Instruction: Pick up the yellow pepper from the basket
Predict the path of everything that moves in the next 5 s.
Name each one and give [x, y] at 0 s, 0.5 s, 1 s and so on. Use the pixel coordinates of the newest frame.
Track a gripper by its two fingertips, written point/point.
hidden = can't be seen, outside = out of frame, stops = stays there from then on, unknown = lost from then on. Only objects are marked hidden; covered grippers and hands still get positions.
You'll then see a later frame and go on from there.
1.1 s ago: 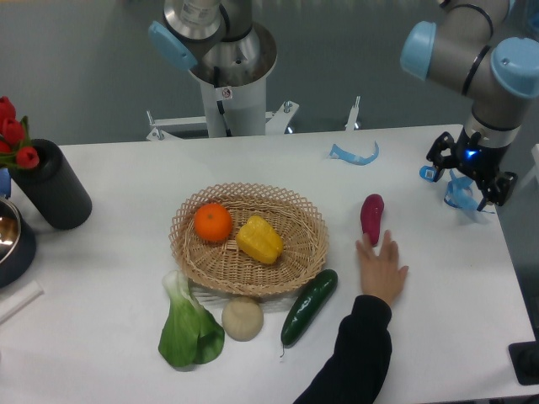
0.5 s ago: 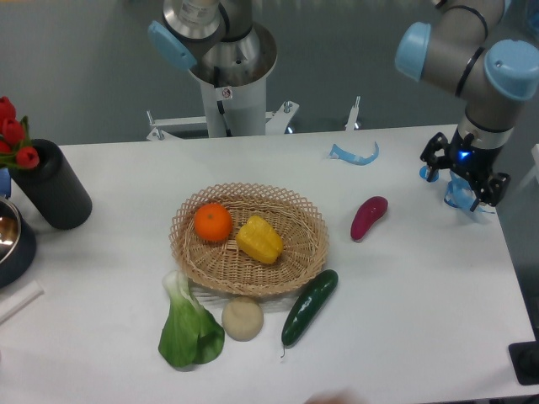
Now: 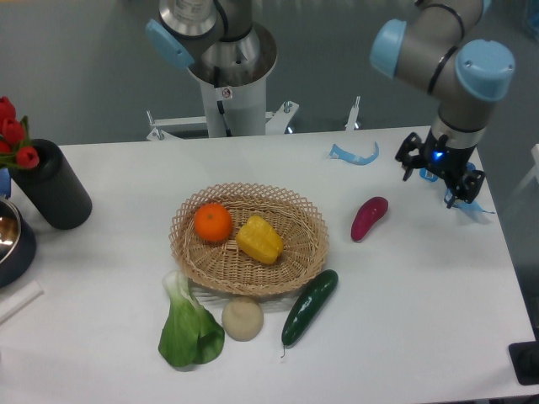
yellow bell pepper: [259, 240] [259, 240] [259, 240] [259, 240] [259, 240] [259, 240] [259, 240] [259, 240] [260, 237] [265, 242] [289, 250]
gripper: [447, 202]/[408, 176] [399, 212]/[355, 195] [345, 221]/[300, 209] [319, 228]/[273, 225] [306, 250]/[262, 260] [297, 242]/[255, 256] [292, 240]/[252, 255] [289, 240]/[249, 255] [282, 244]/[256, 255] [278, 250]/[263, 256] [302, 262]/[288, 268]

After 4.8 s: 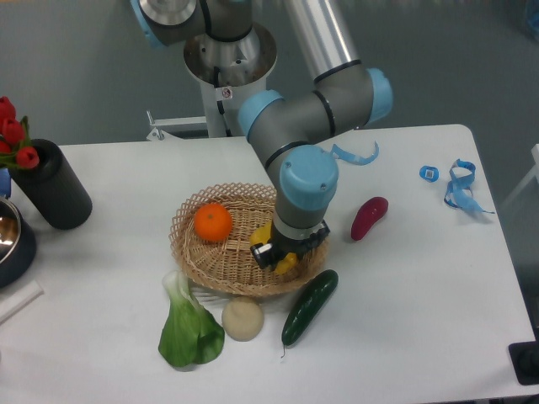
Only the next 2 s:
yellow bell pepper: [274, 248] [321, 252] [372, 243] [418, 238] [445, 225]
gripper: [289, 258]/[274, 264] [341, 262]/[326, 268] [388, 254]/[373, 257] [428, 250]/[412, 250] [459, 237]/[442, 234]

